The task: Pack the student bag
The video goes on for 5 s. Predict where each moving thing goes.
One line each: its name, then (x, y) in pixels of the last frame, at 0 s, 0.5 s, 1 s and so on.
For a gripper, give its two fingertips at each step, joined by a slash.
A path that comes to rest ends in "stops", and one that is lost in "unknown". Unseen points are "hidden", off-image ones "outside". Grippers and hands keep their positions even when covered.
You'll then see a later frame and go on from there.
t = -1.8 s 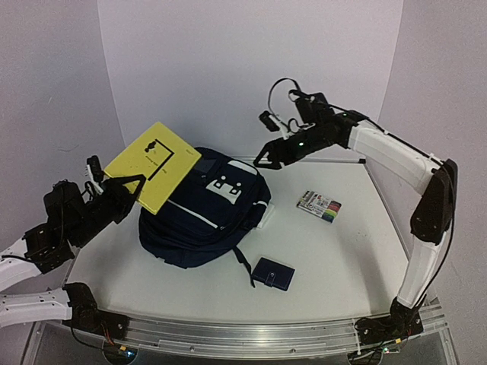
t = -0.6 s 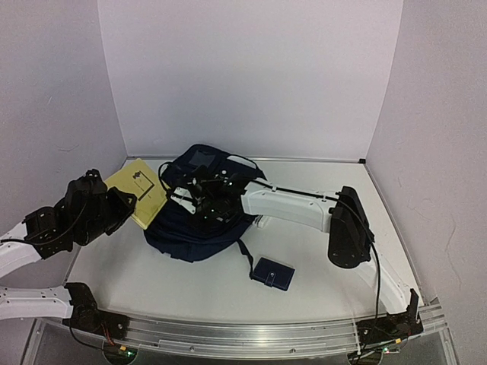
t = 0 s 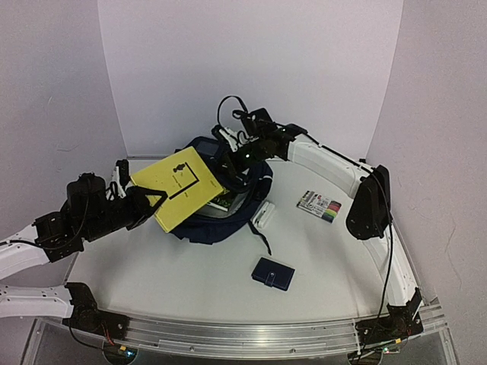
yellow book: (178, 189) (183, 202) (191, 205) (199, 196) (203, 197) (211, 203) (215, 201) (220, 199) hidden hidden hidden
navy backpack: (217, 191) (217, 193) (217, 197) (217, 201) (216, 202) (216, 202) (217, 203) (218, 204) (224, 209) (227, 211) (229, 210)
white stapler: (263, 215) (263, 215) (264, 216) (267, 218) (267, 218) (267, 218) (269, 219) (272, 219) (280, 218) (284, 217) (287, 216)
left gripper: (167, 195)/(164, 198) (174, 207)/(172, 211) (186, 208)/(183, 211) (198, 195)/(196, 198) (200, 199)/(198, 202) (198, 211)/(196, 213) (203, 206)/(198, 205) (207, 200)/(199, 196) (184, 188)/(179, 183) (176, 184)/(173, 180) (181, 191)/(179, 186)
right gripper: (226, 165)/(228, 168) (220, 165)/(223, 168) (217, 166)/(220, 169) (218, 170)/(220, 173) (217, 172)/(219, 175) (218, 172)/(220, 176) (223, 177)/(225, 180) (228, 182)/(231, 184) (246, 200)/(249, 202) (250, 215)/(253, 217) (253, 219)/(256, 222)

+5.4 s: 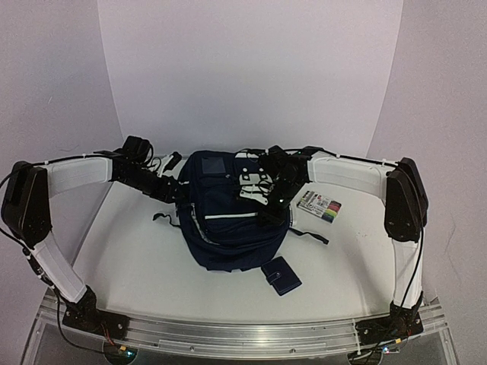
left gripper: (186, 198)/(186, 194) (188, 208)/(191, 204) (191, 214)/(194, 212) (188, 213)/(193, 211) (185, 213)/(192, 209) (186, 215)/(192, 212) (189, 216)/(193, 214) (189, 216)/(192, 215) (189, 220)/(192, 219) (189, 225)/(192, 223) (195, 233)/(197, 231)

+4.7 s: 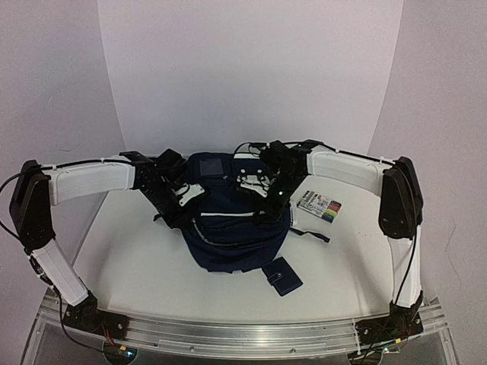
navy backpack: (232, 210) (232, 213) (232, 215) (229, 213) (226, 210) (224, 209) (221, 210) (219, 210) stops
left gripper: (189, 227)/(192, 225) (199, 237)/(201, 235) (205, 245)/(208, 243) (201, 245)/(204, 243) (197, 245)/(200, 243) (195, 246)/(197, 243) (198, 246)/(201, 243) (206, 245)/(209, 241) (233, 246)/(236, 243) (237, 240)/(240, 234) (234, 231)/(238, 223)
right gripper: (255, 217)/(258, 220) (252, 217)/(255, 219) (250, 218)/(253, 220) (254, 222)/(257, 224) (257, 227)/(260, 229) (258, 231)/(262, 233) (254, 232)/(257, 234) (250, 231)/(253, 233) (249, 231)/(252, 233) (253, 227)/(257, 231) (254, 228)/(259, 233)

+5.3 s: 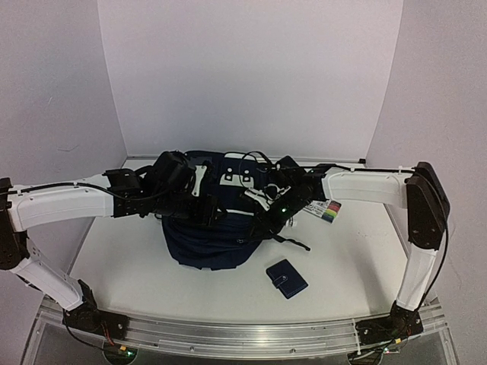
left gripper: (221, 223)/(227, 214) (217, 226)/(224, 216) (212, 230)/(221, 220) (202, 239)/(211, 228) (199, 243)/(210, 232) (196, 248)/(210, 235) (205, 250)/(221, 235) (212, 250)/(228, 233) (202, 249)/(220, 230) (201, 257)/(226, 231) (226, 260)/(254, 232)
right gripper: (249, 235)/(254, 240) (246, 238)/(251, 242) (244, 240)/(249, 244) (244, 241)/(248, 245) (245, 242)/(248, 246) (246, 244)/(249, 246) (246, 244)/(249, 246) (252, 242)/(255, 244) (261, 235)/(264, 237) (262, 229)/(264, 231) (262, 229)/(264, 231)

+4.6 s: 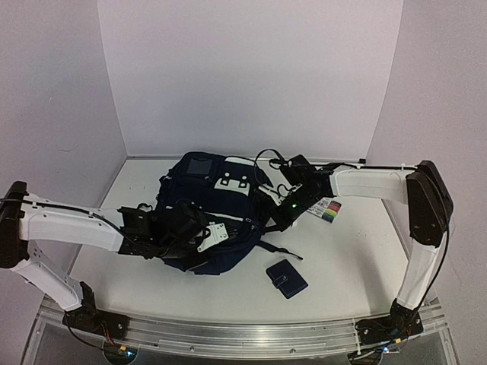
left gripper: (208, 262)/(237, 233) (232, 259)/(260, 232) (231, 258)/(259, 230) (227, 257)/(254, 228) (223, 254)/(246, 227) (222, 248)/(236, 225) (222, 241)/(227, 223) (208, 238)/(211, 222) (190, 235)/(193, 221) (194, 243)/(197, 227) (217, 253)/(221, 236)
right gripper: (262, 229)/(264, 231) (262, 229)/(264, 231) (261, 226)/(264, 228) (261, 218)/(263, 220) (259, 212)/(262, 215) (255, 216)/(259, 219) (251, 220)/(256, 224) (248, 225)/(252, 229) (244, 230)/(248, 234) (234, 242)/(239, 248) (248, 231)/(253, 236)

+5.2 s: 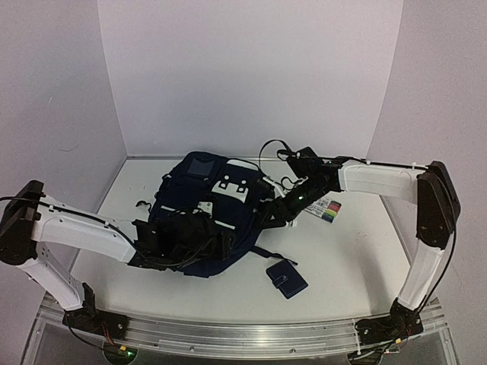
left gripper: (228, 256)/(233, 239) (240, 259)/(242, 239) (239, 258)/(241, 237) (228, 257)/(229, 236) (212, 261)/(211, 239) (213, 266)/(214, 243) (218, 266)/(220, 244) (215, 264)/(217, 242) (200, 254)/(201, 235) (197, 252)/(199, 234) (194, 250)/(198, 234)
right gripper: (256, 223)/(261, 227) (256, 225)/(261, 231) (252, 229)/(257, 234) (249, 229)/(253, 233) (250, 223)/(253, 226) (246, 215)/(250, 219) (228, 232)/(232, 235) (235, 231)/(238, 233) (249, 222)/(252, 225) (240, 224)/(247, 228) (231, 225)/(242, 231)

